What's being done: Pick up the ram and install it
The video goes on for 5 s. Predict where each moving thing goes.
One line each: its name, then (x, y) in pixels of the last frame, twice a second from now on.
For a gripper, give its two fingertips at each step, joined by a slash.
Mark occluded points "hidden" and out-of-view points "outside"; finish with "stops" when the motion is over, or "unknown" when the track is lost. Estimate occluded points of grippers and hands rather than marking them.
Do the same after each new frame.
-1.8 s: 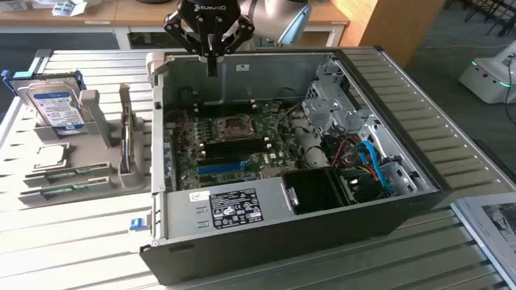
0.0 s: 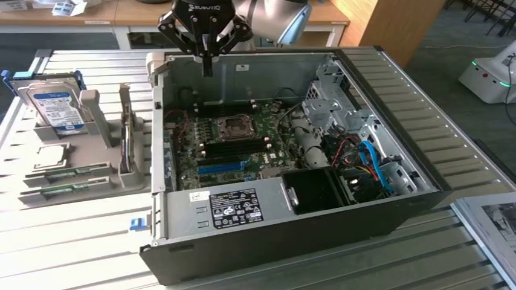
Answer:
black Robotiq gripper: (206, 76)/(210, 76) (203, 76)/(207, 76) (200, 76)/(204, 76) (196, 77)/(201, 77) (193, 77)/(198, 77) (190, 77)/(195, 77) (186, 77)/(191, 77) (183, 77)/(188, 77) (179, 77)/(184, 77) (175, 78)/(179, 78) (170, 78)/(175, 78)

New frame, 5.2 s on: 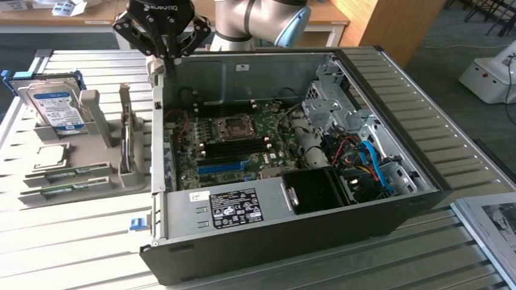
black Robotiq gripper: (169, 78)/(173, 78) (163, 79)/(167, 79) (157, 79)/(161, 79) (151, 80)/(156, 80) (145, 80)/(150, 80) (140, 80)/(145, 80) (134, 81)/(139, 81) (129, 81)/(133, 81) (127, 81)/(131, 81) stops

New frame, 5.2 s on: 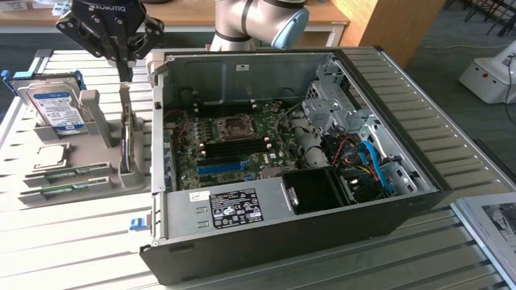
black Robotiq gripper: (123, 81)/(128, 81) (118, 82)/(123, 82) (113, 82)/(118, 82) (107, 82)/(112, 82) (100, 83)/(105, 83) (94, 83)/(99, 83) (87, 83)/(92, 83) (82, 83)/(87, 83) (77, 84)/(82, 84) (72, 84)/(77, 84) (67, 84)/(72, 84)

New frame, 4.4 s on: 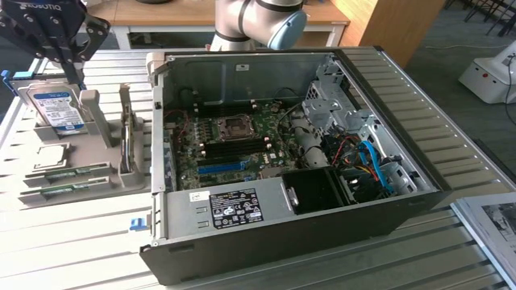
black Robotiq gripper: (73, 84)/(78, 84) (68, 84)/(73, 84) (62, 85)/(67, 85) (55, 85)/(60, 85) (48, 85)/(53, 85) (41, 86)/(46, 86) (34, 86)/(39, 86) (30, 86)/(35, 86) (26, 87)/(31, 87) (22, 87)/(27, 87) (20, 87)/(25, 87)

